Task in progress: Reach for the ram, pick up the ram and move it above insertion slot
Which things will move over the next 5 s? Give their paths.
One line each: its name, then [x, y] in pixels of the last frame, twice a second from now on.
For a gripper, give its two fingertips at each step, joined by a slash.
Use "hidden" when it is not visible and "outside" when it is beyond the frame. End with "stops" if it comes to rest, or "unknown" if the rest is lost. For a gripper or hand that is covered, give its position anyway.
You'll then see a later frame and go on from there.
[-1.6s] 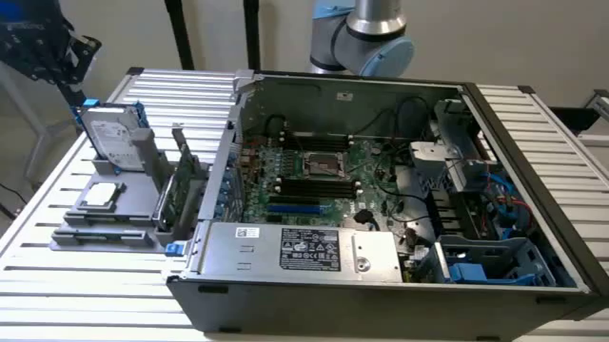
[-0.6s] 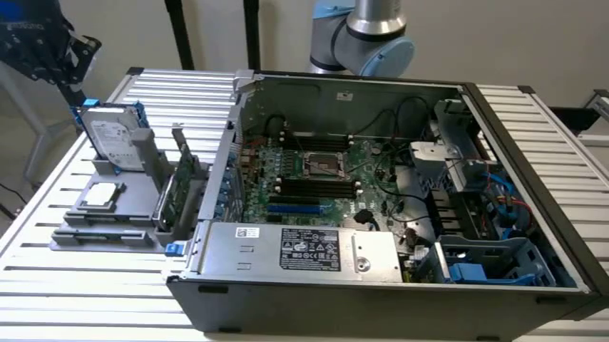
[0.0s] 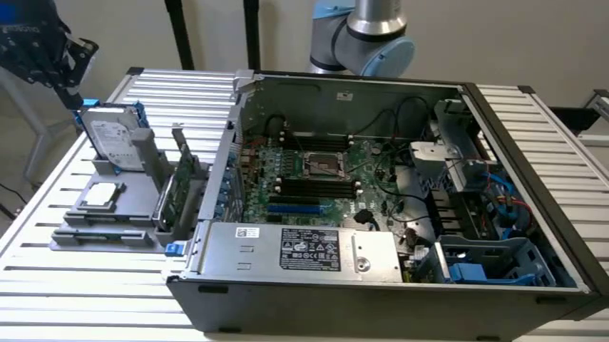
gripper: [77, 106]/[76, 106] [69, 116]/[69, 116] [63, 125]/[63, 125] [57, 135]/[57, 135] [52, 145]/[51, 145] [47, 155]/[47, 155] [50, 158]/[50, 158] stops

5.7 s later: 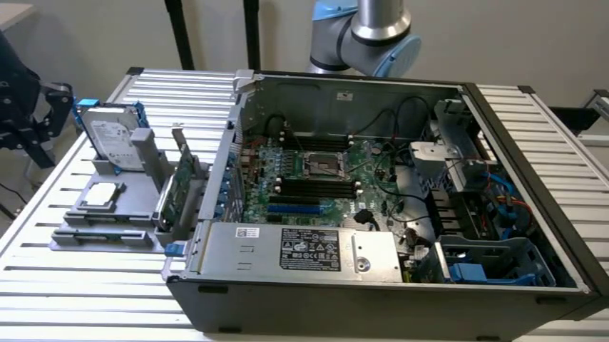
gripper: [52, 164]/[51, 164] [52, 165]/[52, 165] [53, 166]/[52, 167] [53, 168]/[52, 168] [54, 169]/[53, 170] [54, 171]/[54, 171] [55, 172]/[54, 173] [55, 174]/[55, 174] [56, 176]/[56, 176] [58, 177]/[58, 177] [61, 178]/[61, 179]

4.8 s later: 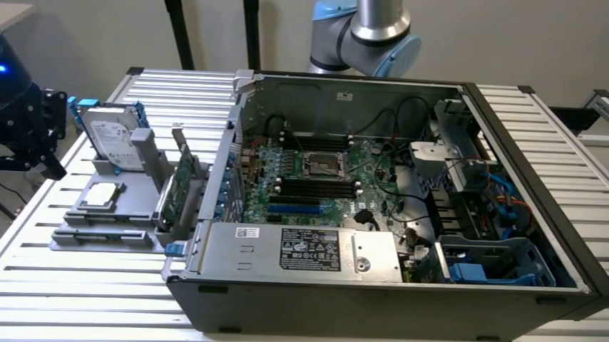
gripper: [60, 178]/[60, 178] [63, 179]/[62, 179] [65, 180]/[65, 180] [66, 181]/[66, 182] [66, 181]/[66, 182] [69, 177]/[64, 187] [72, 175]/[63, 195] [75, 181]/[65, 201] [78, 188]/[69, 208] [81, 194]/[72, 214] [84, 199]/[75, 219]

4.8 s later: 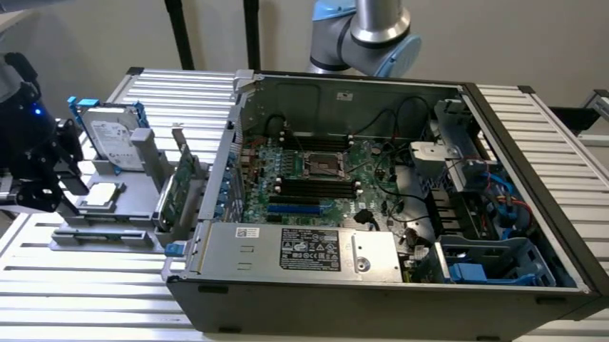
gripper: [83, 197]/[74, 217] [86, 201]/[77, 221] [88, 205]/[80, 225] [91, 209]/[82, 229] [93, 212]/[85, 232] [95, 216]/[87, 236] [98, 219]/[90, 239] [100, 222]/[93, 241] [102, 224]/[95, 244] [104, 227]/[97, 246] [106, 229]/[99, 248]

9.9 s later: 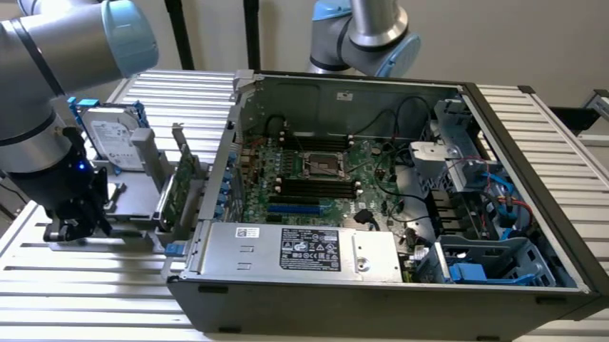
green RAM stick: [98, 233] [93, 226] [89, 220] [84, 212] [85, 202] [88, 192] [93, 180] [99, 168] [107, 156] [119, 143] [129, 134]
gripper: [104, 236]/[104, 238] [101, 230]/[100, 232] [95, 222]/[94, 224] [90, 213]/[90, 215] [90, 203]/[89, 205] [97, 192]/[96, 194] [105, 181]/[105, 183] [116, 169]/[115, 170] [127, 155]/[126, 157] [139, 141]/[138, 143] [157, 131]/[156, 133]

